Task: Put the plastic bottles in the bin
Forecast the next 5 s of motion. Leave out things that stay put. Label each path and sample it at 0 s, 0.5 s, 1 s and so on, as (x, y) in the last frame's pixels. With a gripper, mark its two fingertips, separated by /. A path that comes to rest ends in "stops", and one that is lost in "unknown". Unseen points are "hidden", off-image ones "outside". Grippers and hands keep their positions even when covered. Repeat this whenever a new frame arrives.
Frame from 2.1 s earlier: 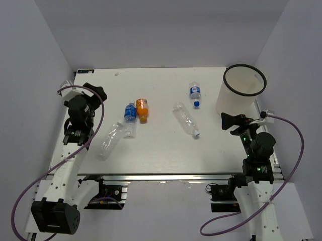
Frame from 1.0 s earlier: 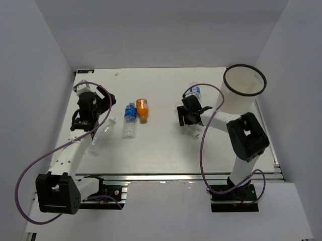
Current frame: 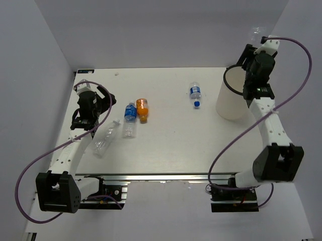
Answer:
small bottle with blue cap: (195, 94) (195, 94) (195, 94) (195, 94) (196, 93) (201, 96) (208, 96) (208, 96) (212, 87) (239, 58) hidden
robot's left gripper: (100, 104)/(113, 96) (99, 105)/(113, 96) (100, 105)/(113, 97) (101, 105)/(113, 97) (102, 106)/(114, 98) (102, 106)/(115, 98) (102, 106)/(115, 98) (102, 106)/(115, 98) (102, 106)/(115, 98) (107, 106)/(120, 98) (113, 105)/(125, 98)
robot's right gripper: (245, 53)/(259, 56) (248, 62)/(265, 69) (200, 46)/(219, 43) (174, 73)/(188, 70) (187, 92)/(200, 89) (193, 95)/(206, 93) (197, 87)/(211, 86) (203, 99)/(215, 98) (194, 91)/(202, 89) (234, 65)/(244, 66) (232, 71)/(248, 74)

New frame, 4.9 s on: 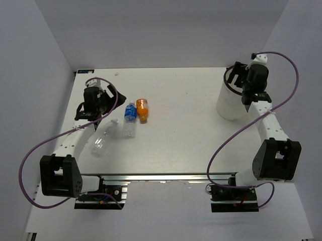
orange bottle: (142, 110) (142, 110) (142, 110) (142, 110) (144, 106) (147, 96) (151, 98) (154, 98) (217, 71) (233, 76) (235, 84)
blue-label bottle with white cap: (130, 120) (130, 120) (130, 120) (129, 125) (127, 132) (131, 133) (133, 133) (132, 133) (129, 134) stops
robot's left gripper: (113, 105)/(125, 98) (127, 102)/(141, 98) (117, 108)/(132, 103) (134, 105)/(147, 101) (140, 105)/(149, 103) (144, 91)/(153, 88) (148, 92)/(156, 88) (150, 93)/(161, 88) (119, 84)/(133, 75) (107, 114)/(121, 104) (112, 121)/(126, 113)
robot's right gripper: (231, 74)/(247, 77) (202, 72)/(219, 70) (157, 106)/(170, 104) (168, 106)/(182, 105) (169, 105)/(183, 105) (158, 115)/(169, 112) (148, 117)/(158, 111) (151, 111)/(156, 108) (198, 86)/(205, 87) (227, 77)/(235, 82) (224, 70)/(236, 77)

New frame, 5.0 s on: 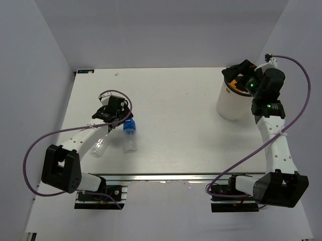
blue-label bottle with white cap: (129, 133) (135, 133) (152, 130) (161, 131) (165, 129) (186, 106) (235, 62) (244, 71) (244, 85) (243, 89) (243, 89)
robot's left gripper: (114, 123)/(128, 115) (125, 131)/(139, 125) (141, 128)/(151, 127) (161, 123)/(168, 128) (161, 125)/(172, 132) (154, 117)/(168, 122) (144, 114)/(158, 114) (128, 114)/(143, 111) (119, 118)/(133, 113) (114, 117)/(129, 110) (97, 122)/(110, 112)
robot's right gripper: (223, 70)/(235, 77) (203, 89)/(215, 91) (184, 108)/(193, 109) (166, 114)/(173, 113) (162, 114)/(166, 114) (191, 87)/(198, 88) (251, 43)/(261, 46) (256, 53)/(266, 56) (246, 72)/(255, 75) (245, 60)/(263, 65) (242, 54)/(261, 59)

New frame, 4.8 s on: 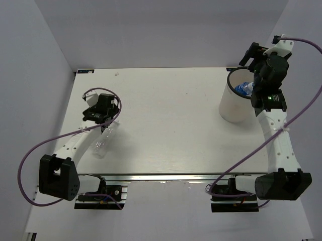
blue-label bottle with white cap: (243, 89) (243, 89) (243, 89) hidden (243, 89) (243, 89) hidden (243, 89) (241, 90) (237, 93) (232, 96)
clear plastic bottle: (106, 139) (106, 139) (114, 136) (119, 132) (160, 123) (168, 129) (202, 93) (250, 74) (261, 78) (255, 84) (249, 89)
robot's left gripper: (99, 119)/(112, 109) (98, 130)/(110, 120) (104, 135)/(118, 126) (115, 133)/(124, 130) (158, 126)/(165, 130) (167, 129)/(173, 136) (153, 111)/(167, 117) (146, 110)/(161, 115) stops
robot's right gripper: (248, 51)/(268, 56) (228, 69)/(245, 74) (225, 70)/(242, 74) (214, 75)/(229, 77) (175, 107)/(184, 104) (170, 108)/(175, 108) (200, 79)/(205, 80) (283, 40)/(291, 44) (282, 53)/(290, 56) (257, 70)/(263, 73) (250, 74)/(264, 81)

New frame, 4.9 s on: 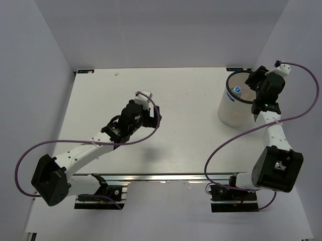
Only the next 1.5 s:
robot's left gripper: (145, 112)/(161, 116) (135, 107)/(151, 108) (108, 107)/(122, 100) (108, 109)/(122, 102)
robot's right gripper: (252, 74)/(261, 78) (273, 45)/(292, 55) (196, 99)/(212, 99) (187, 131)/(201, 132)

